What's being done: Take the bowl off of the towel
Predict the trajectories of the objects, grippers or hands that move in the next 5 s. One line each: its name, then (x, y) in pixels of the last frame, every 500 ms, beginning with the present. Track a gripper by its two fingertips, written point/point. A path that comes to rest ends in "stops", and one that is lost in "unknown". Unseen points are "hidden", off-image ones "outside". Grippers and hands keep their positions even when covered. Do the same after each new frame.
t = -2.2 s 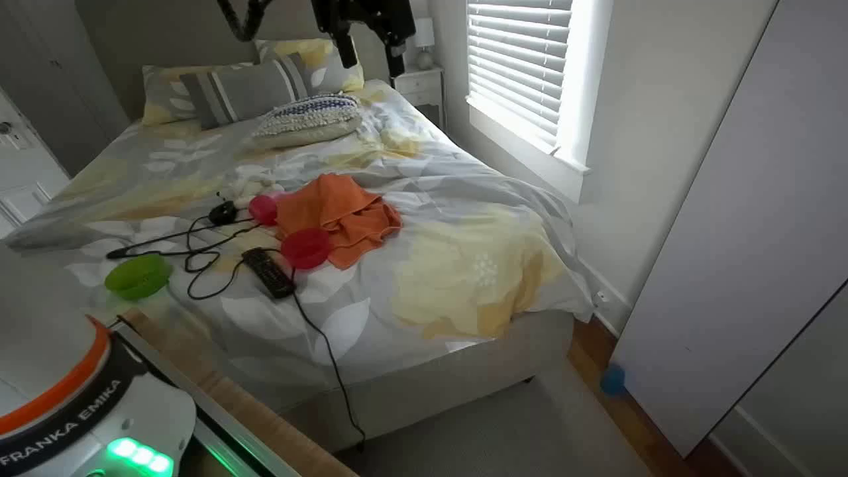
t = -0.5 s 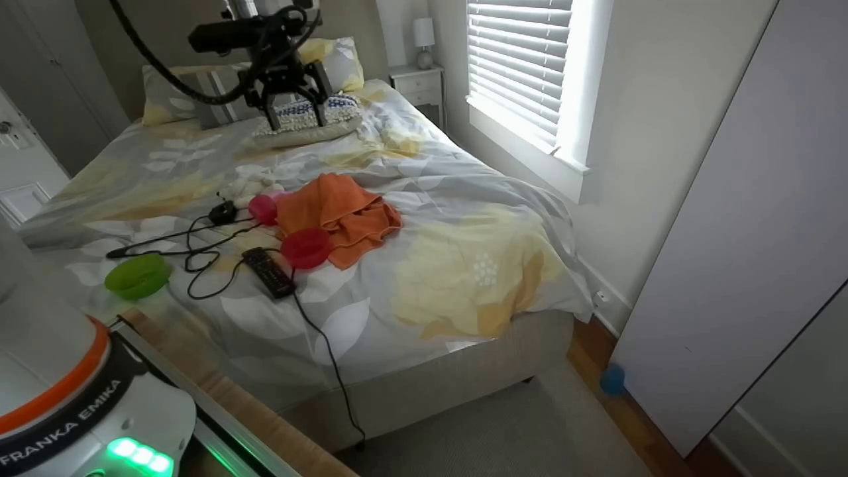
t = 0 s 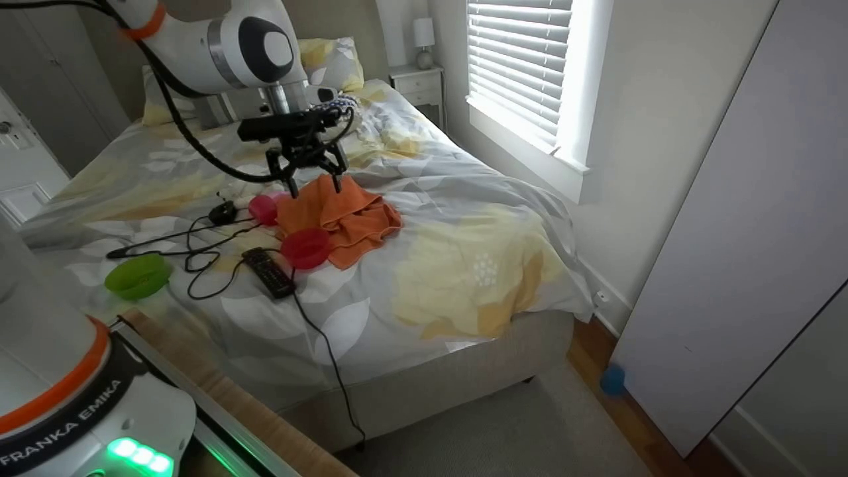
pink plastic bowl: (306, 249) (306, 249) (306, 249) (306, 249) (306, 249) (304, 223) (302, 193) (305, 167) (325, 160) (344, 152) (362, 150)
gripper: (338, 189)/(298, 195) (341, 197)/(302, 202) (337, 204)/(298, 209) (335, 226)/(298, 229) (335, 239)/(314, 241) (328, 240)/(327, 240) (321, 215)/(319, 215) (330, 162)/(329, 162) (369, 153)/(368, 153) (375, 154)/(374, 154) (381, 154)/(380, 154)

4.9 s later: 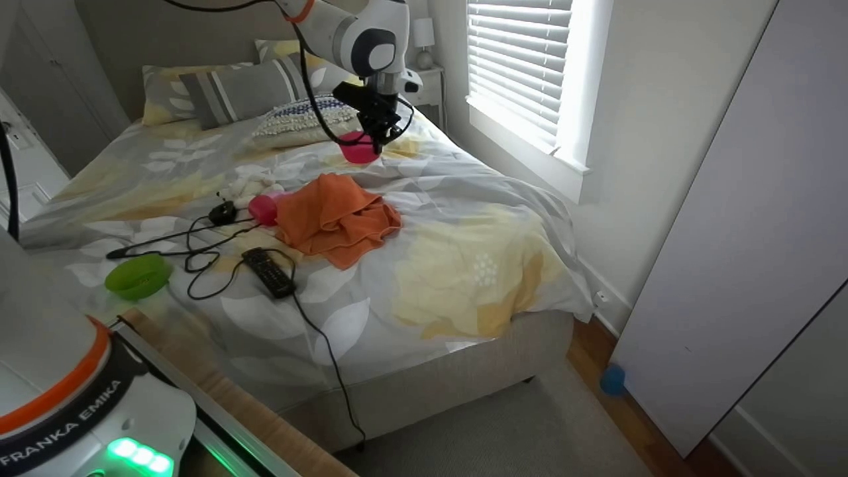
pink plastic bowl: (359, 147) (370, 160) (396, 174) (410, 184) stops
gripper: (378, 154)/(377, 154) (385, 165)/(385, 165) (407, 179)/(406, 179) (421, 188)/(421, 187) (418, 192)/(416, 189) (425, 156)/(411, 149) (395, 150)/(371, 144) (381, 150)/(352, 147) (379, 150)/(347, 152) (380, 132)/(347, 139) (364, 127)/(331, 133)

